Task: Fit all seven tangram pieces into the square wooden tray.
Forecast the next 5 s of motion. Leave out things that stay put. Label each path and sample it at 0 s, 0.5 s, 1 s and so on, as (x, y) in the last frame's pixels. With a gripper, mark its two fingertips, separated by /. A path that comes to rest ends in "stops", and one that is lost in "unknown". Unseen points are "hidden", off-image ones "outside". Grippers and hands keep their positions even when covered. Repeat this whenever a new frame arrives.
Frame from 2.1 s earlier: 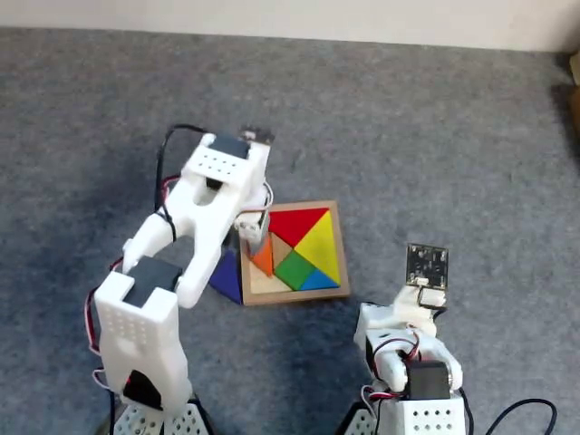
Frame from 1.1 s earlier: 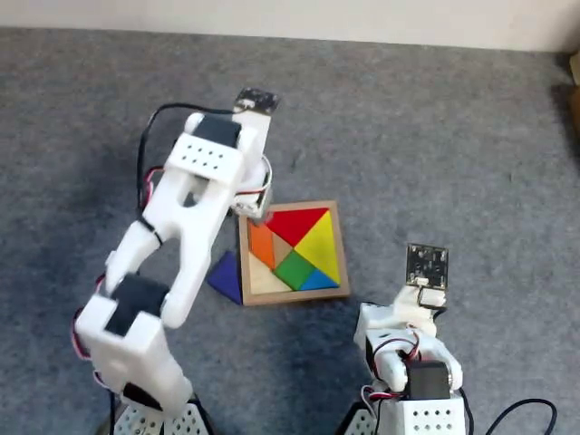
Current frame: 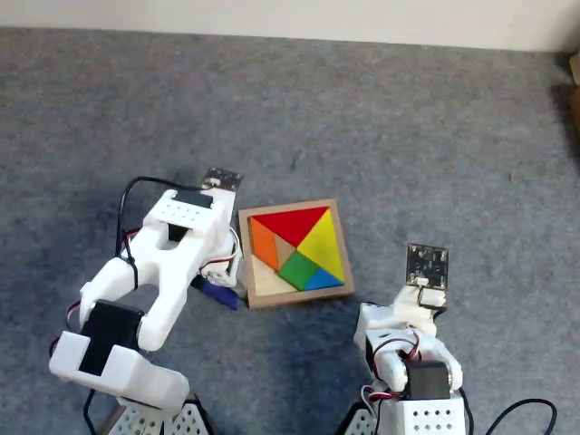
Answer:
purple triangle piece: (221, 286) (205, 316) (205, 317) (205, 317) (205, 318) (203, 321) (190, 319) (220, 293) (250, 267) (283, 268) (296, 260)
left gripper: (242, 295)/(204, 282) (225, 290)/(207, 284) (221, 303)/(197, 292) (216, 316)/(187, 301) (212, 329)/(177, 309) (212, 330)/(180, 308) (198, 324)/(186, 316) (228, 298)/(215, 293) (257, 272)/(244, 270) (289, 268)/(276, 271) (303, 259)/(291, 263)

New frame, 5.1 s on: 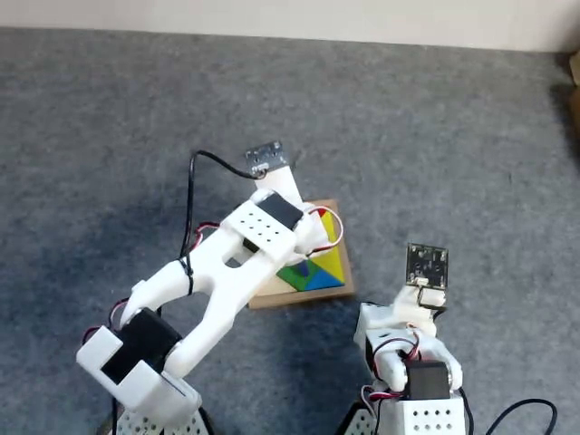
purple triangle piece: (298, 257) (300, 263) (296, 264) (290, 265) (285, 266) (285, 266) (285, 266) (282, 270) (278, 277) (271, 287) (276, 284)
left gripper: (304, 256)/(293, 261) (305, 259)/(291, 265) (305, 255)/(286, 261) (304, 248)/(280, 255) (303, 242)/(275, 251) (302, 243)/(274, 250) (301, 245)/(273, 251) (296, 250)/(269, 256) (290, 253)/(264, 258) (283, 251)/(257, 257) (287, 263)/(260, 270)

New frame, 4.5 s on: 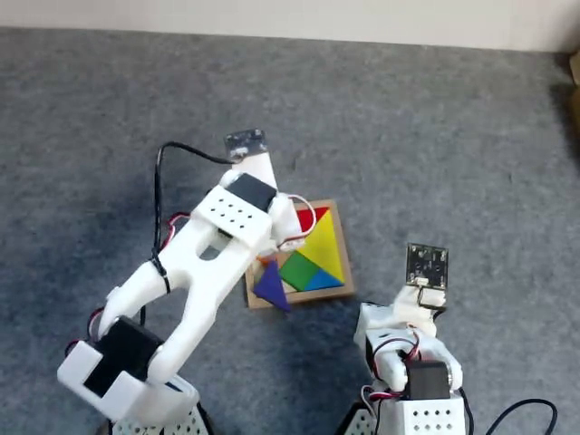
left gripper: (283, 251)/(257, 257) (287, 263)/(260, 270) (291, 274)/(263, 282) (295, 276)/(266, 283) (300, 271)/(270, 276) (287, 265)/(261, 271) (255, 236)/(229, 240) (234, 231)/(209, 228) (221, 247)/(201, 235) (200, 254)/(184, 236) (192, 269)/(179, 256)

